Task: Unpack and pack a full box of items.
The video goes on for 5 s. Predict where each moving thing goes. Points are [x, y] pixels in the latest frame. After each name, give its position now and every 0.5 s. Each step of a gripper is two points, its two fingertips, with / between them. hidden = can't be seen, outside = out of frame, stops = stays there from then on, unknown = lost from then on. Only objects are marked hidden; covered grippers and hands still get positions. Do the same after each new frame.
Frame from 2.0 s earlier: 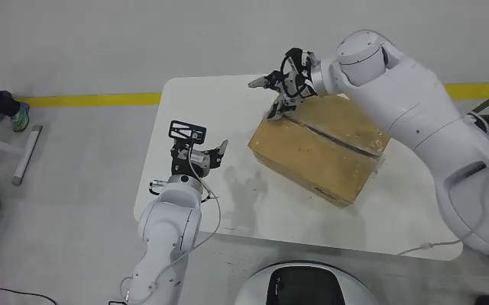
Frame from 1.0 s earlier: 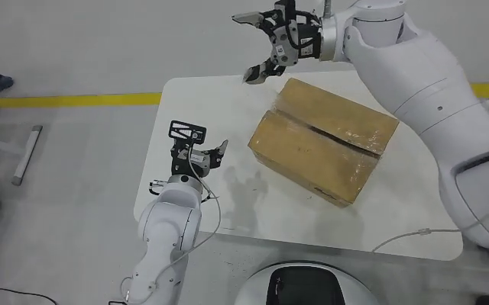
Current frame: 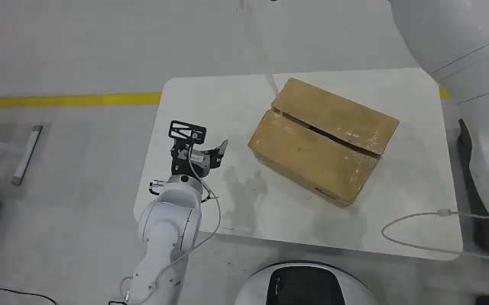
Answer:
strip of clear packing tape: [258, 47] [273, 61] [288, 75] [304, 93] [317, 121] [321, 127] [324, 131] stops
robot's left gripper: [176, 131]/[229, 144] [176, 131]/[229, 144] [176, 131]/[229, 144] [177, 132]/[230, 144] [183, 130]/[236, 144] [195, 120]/[246, 134] [243, 114]/[243, 114] [281, 105]/[281, 105] [311, 109]/[311, 109] [308, 103]/[308, 104] [318, 118]/[318, 118]
robot's right gripper: outside outside [281, 15]/[281, 16] [329, 65]/[329, 66] [352, 114]/[351, 115] [356, 122]/[356, 123] [364, 131]/[364, 132] [365, 136]/[365, 136] [368, 138]/[368, 138] [372, 135]/[372, 135] [369, 142]/[369, 142]

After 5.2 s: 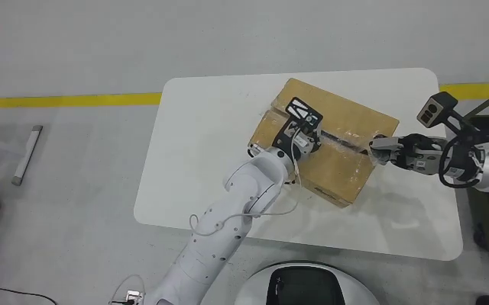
strip of clear packing tape: [327, 133] [329, 134] [336, 135] [341, 139] stops
robot's left gripper: [319, 121]/[320, 121] [320, 124]/[320, 124] [320, 123]/[321, 123] [323, 123]/[323, 124] [320, 119]/[321, 120] [322, 108]/[326, 111] [344, 123]/[345, 124] [353, 135]/[354, 136] [344, 136]/[344, 136] [343, 136]/[343, 137] [328, 120]/[351, 137]
robot's right gripper: [369, 143]/[369, 144] [376, 138]/[371, 148] [403, 137]/[393, 154] [420, 148]/[410, 167] [409, 150]/[402, 168] [409, 147]/[409, 147] [401, 161]/[401, 161] [401, 164]/[401, 164] [410, 148]/[402, 180] [445, 131]/[427, 182] [468, 121]/[440, 160]

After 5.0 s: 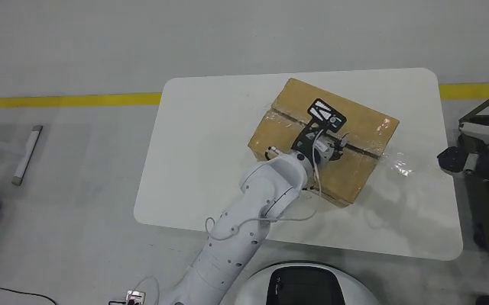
strip of clear packing tape: [338, 139] [333, 136] [330, 135] [329, 134] [329, 134] [330, 132] [332, 129] [332, 135] stops
robot's left gripper: [328, 120]/[351, 137] [273, 109]/[324, 135] [243, 108]/[295, 129] [225, 109]/[266, 124] [246, 115]/[246, 116] [238, 118]/[239, 118] [257, 128]/[258, 128] [261, 148]/[261, 148] [235, 146]/[258, 156] [193, 127]/[244, 139] [250, 107]/[261, 110]
robot's right gripper: [468, 121]/[440, 160] [420, 156]/[420, 157] [396, 153]/[395, 153] [388, 151]/[388, 151] [395, 141]/[396, 141] [391, 144]/[391, 144] [379, 143]/[379, 143] [391, 140]/[391, 140] [391, 134]/[403, 137] [399, 137]/[425, 142] [402, 139]/[432, 144]

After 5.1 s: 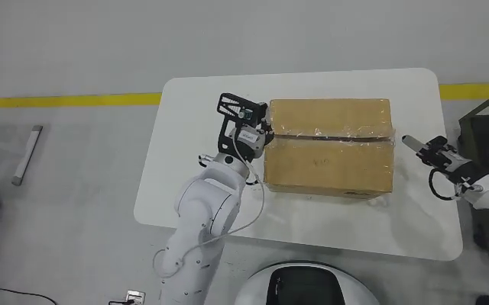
robot's left gripper: [267, 107]/[268, 107] [289, 123]/[290, 123] [282, 125]/[282, 125] [278, 124]/[279, 124] [276, 118]/[276, 118] [250, 101]/[282, 112] [211, 116]/[266, 129] [251, 110]/[279, 114] [263, 125]/[263, 125] [262, 135]/[263, 135] [264, 137]/[265, 137]
robot's right gripper: [402, 138]/[432, 143] [421, 126]/[457, 128] [412, 119]/[415, 118] [369, 132]/[369, 132] [374, 123]/[374, 123] [422, 99]/[422, 99] [463, 113]/[464, 113] [454, 121]/[455, 121] [449, 123]/[450, 123] [443, 127]/[443, 127] [444, 127]/[444, 127]

